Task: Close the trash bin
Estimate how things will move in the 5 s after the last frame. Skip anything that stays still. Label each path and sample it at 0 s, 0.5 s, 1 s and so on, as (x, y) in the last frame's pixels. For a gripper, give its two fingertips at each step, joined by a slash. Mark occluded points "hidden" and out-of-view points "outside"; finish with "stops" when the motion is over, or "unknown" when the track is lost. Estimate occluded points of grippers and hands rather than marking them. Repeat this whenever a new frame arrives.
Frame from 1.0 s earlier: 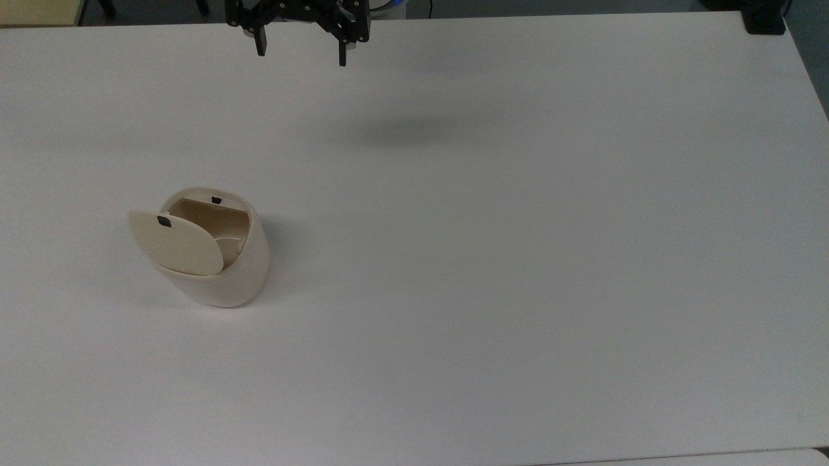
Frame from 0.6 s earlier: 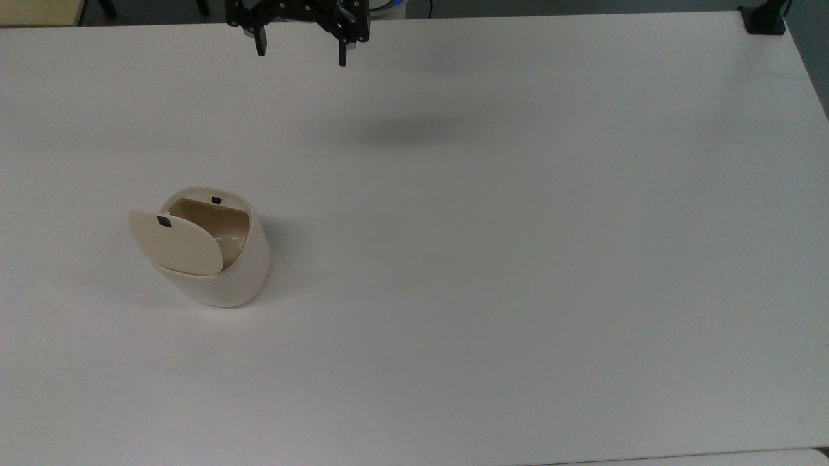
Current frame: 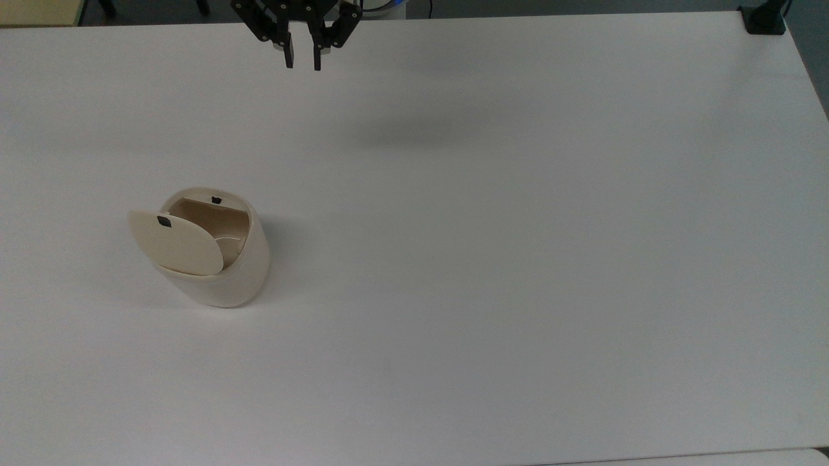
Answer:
beige trash bin lid: (176, 242) (176, 242) (176, 242) (178, 241) (186, 237) (200, 232) stops
gripper: (290, 63)/(318, 66) (294, 84)/(294, 84) (173, 169)/(173, 169) (139, 239)/(140, 240) (169, 220)/(170, 221) (196, 211)/(197, 211) (197, 212)/(198, 212) (207, 209)/(208, 209) (284, 145)/(285, 145) (316, 93)/(318, 93) (302, 70)/(338, 72)

